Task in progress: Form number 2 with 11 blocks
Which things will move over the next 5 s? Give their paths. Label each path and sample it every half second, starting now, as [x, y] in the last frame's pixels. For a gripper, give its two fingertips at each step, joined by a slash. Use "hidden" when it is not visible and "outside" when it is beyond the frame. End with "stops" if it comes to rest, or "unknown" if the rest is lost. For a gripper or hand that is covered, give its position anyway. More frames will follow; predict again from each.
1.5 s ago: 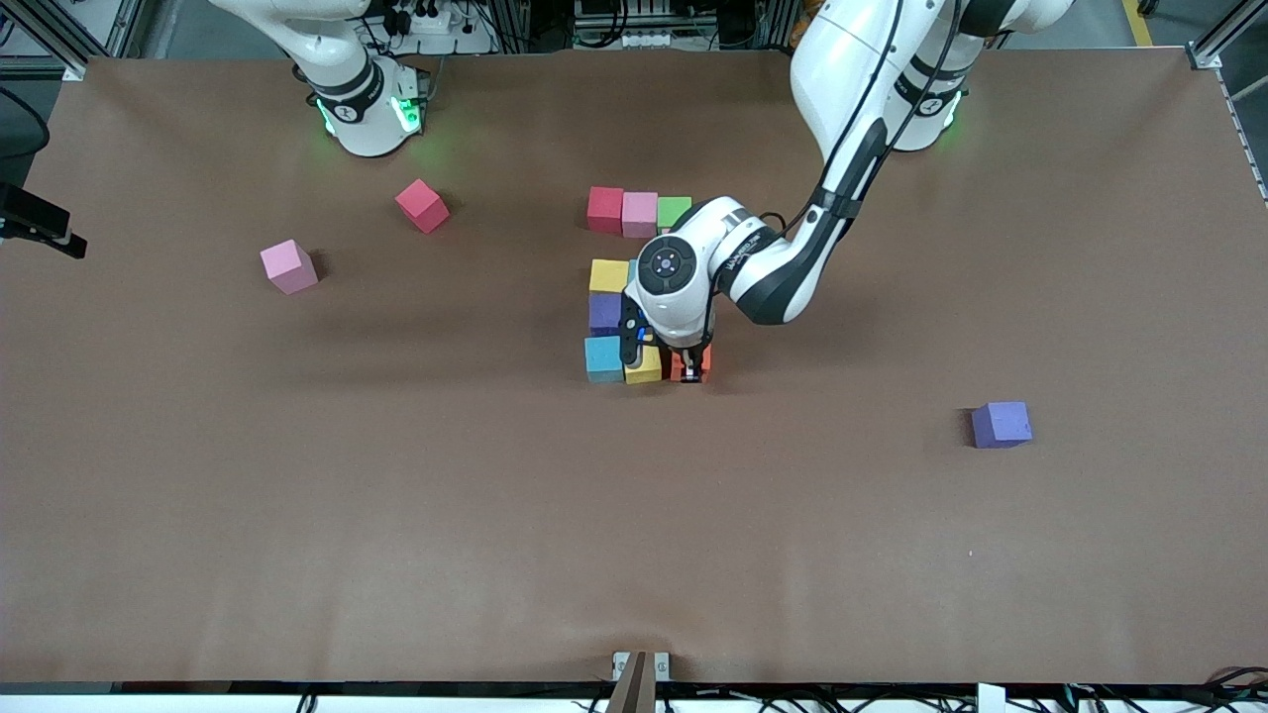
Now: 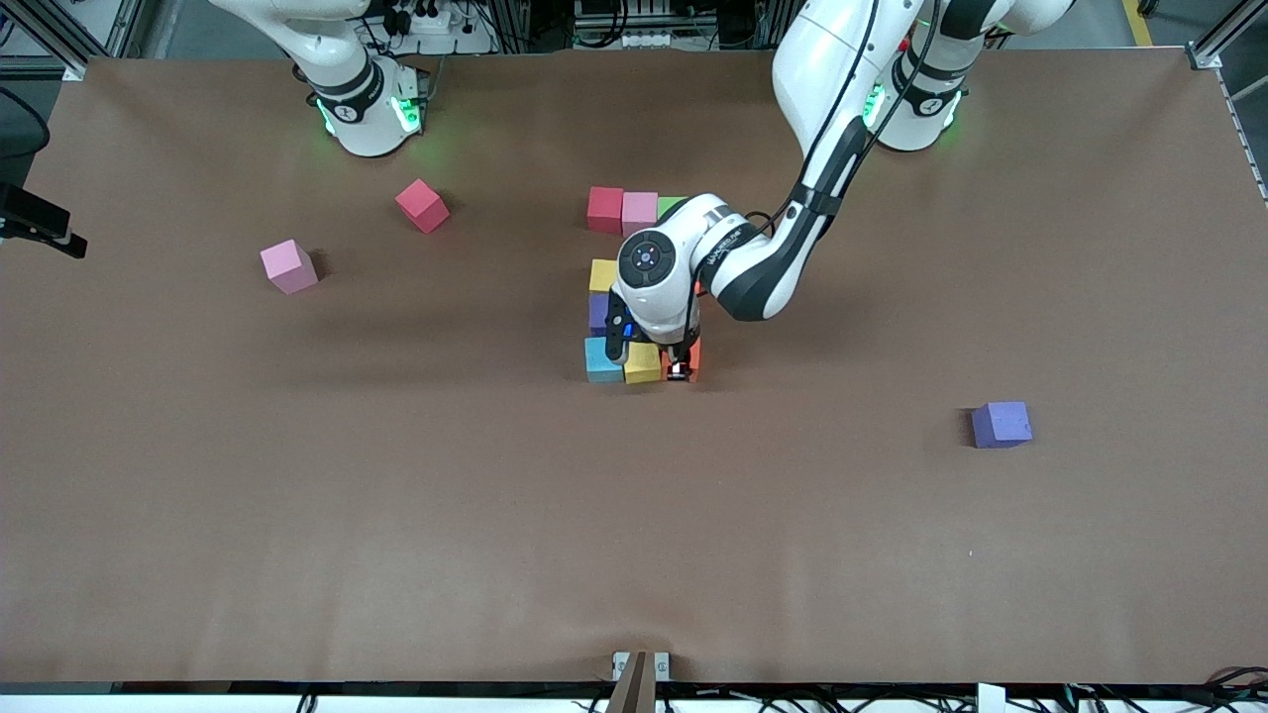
robot's left gripper: [685, 342]/[684, 371] [685, 331]/[684, 379] [691, 332]/[690, 381] [718, 333]/[722, 387] [834, 363]/[862, 422] [956, 351]/[1021, 402] [1024, 301]/[1108, 326] [1041, 264]/[1130, 271] [1046, 244]/[1130, 243] [1047, 226]/[1130, 224] [1059, 232]/[1140, 228]
robot's right gripper: [2, 257]/[83, 252] [2, 257]/[84, 252] [2, 257]/[84, 252] [3, 257]/[84, 252] [6, 257]/[87, 252] [19, 259]/[101, 251] [22, 259]/[103, 251] [22, 259]/[103, 252] [19, 260]/[101, 253] [23, 265]/[106, 256] [23, 273]/[108, 264]

